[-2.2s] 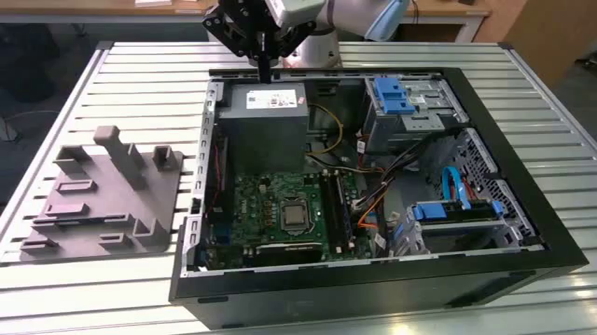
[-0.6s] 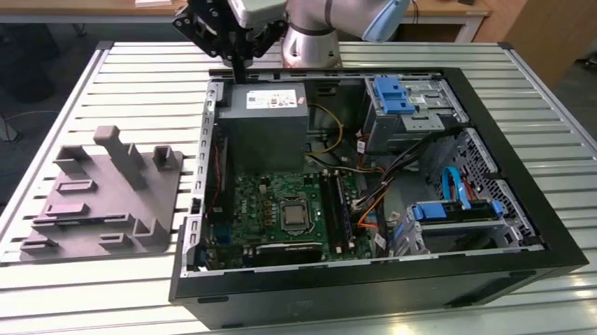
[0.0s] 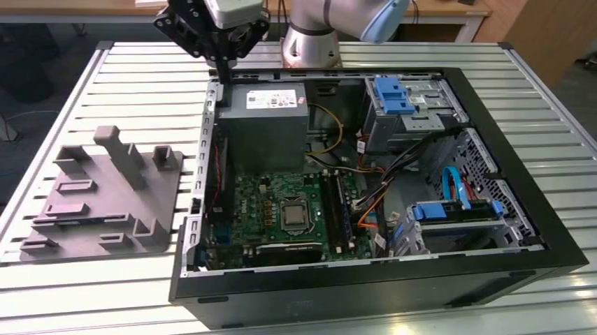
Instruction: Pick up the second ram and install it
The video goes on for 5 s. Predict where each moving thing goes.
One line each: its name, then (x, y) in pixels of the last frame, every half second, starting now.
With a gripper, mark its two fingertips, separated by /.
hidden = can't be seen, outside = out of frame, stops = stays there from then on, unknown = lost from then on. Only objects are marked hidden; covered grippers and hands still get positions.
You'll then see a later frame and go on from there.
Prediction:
gripper: (229, 87)/(228, 87) (220, 88)/(220, 88) (214, 88)/(214, 88) (206, 89)/(206, 89) (198, 89)/(198, 89) (190, 90)/(190, 90) (183, 90)/(183, 90) (175, 91)/(174, 91) (166, 91)/(166, 91) (159, 92)/(159, 92) (154, 93)/(153, 93)

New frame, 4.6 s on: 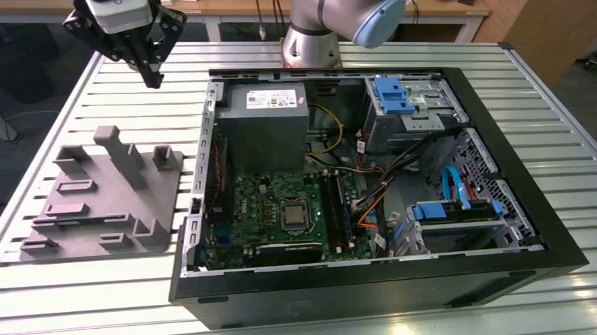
gripper: (158, 92)/(158, 92) (153, 93)/(152, 93) (147, 94)/(147, 94) (143, 94)/(143, 94) (139, 95)/(139, 95) (135, 97)/(135, 97) (131, 99)/(131, 99) (127, 102)/(126, 102) (117, 105)/(117, 105) (110, 107)/(110, 107) (104, 109)/(104, 109)

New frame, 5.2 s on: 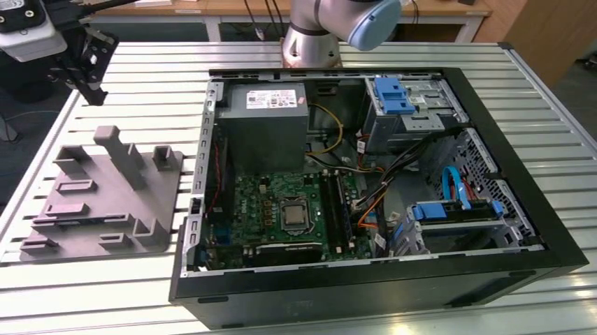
gripper: (102, 109)/(102, 109) (98, 110)/(98, 110) (95, 111)/(94, 111) (91, 112)/(90, 112) (87, 113)/(87, 113) (82, 115)/(82, 115) (79, 116)/(79, 116) (75, 117)/(75, 117) (72, 118)/(72, 118) (69, 120)/(69, 120) (66, 121)/(66, 121)

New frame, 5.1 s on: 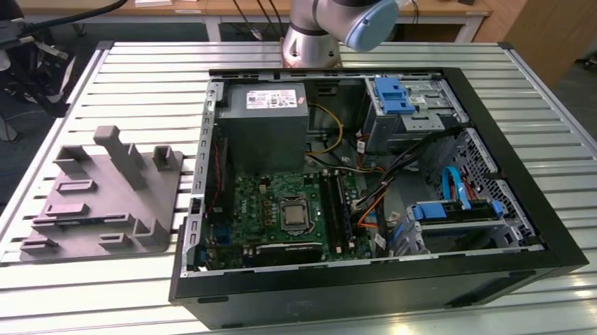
gripper: (65, 121)/(65, 121) (61, 125)/(61, 125) (59, 129)/(59, 129) (58, 134)/(58, 134) (56, 140)/(56, 140) (57, 146)/(57, 146) (59, 152)/(59, 152) (62, 158)/(62, 158) (63, 166)/(63, 166) (63, 176)/(63, 176) (64, 185)/(64, 185)

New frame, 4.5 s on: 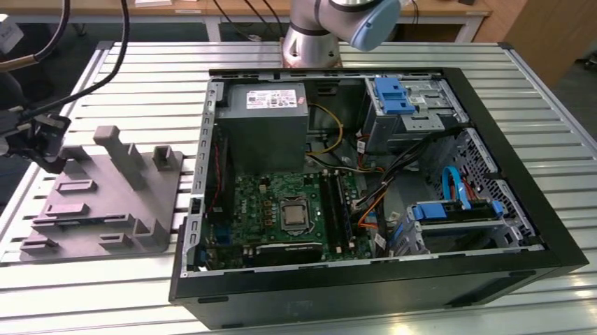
gripper: (63, 176)/(63, 176) (64, 185)/(64, 185) (64, 192)/(64, 192) (65, 197)/(65, 197) (65, 202)/(65, 202) (67, 207)/(67, 207) (70, 211)/(70, 211) (72, 215)/(72, 215) (73, 219)/(73, 219) (77, 220)/(77, 220) (82, 220)/(82, 220)

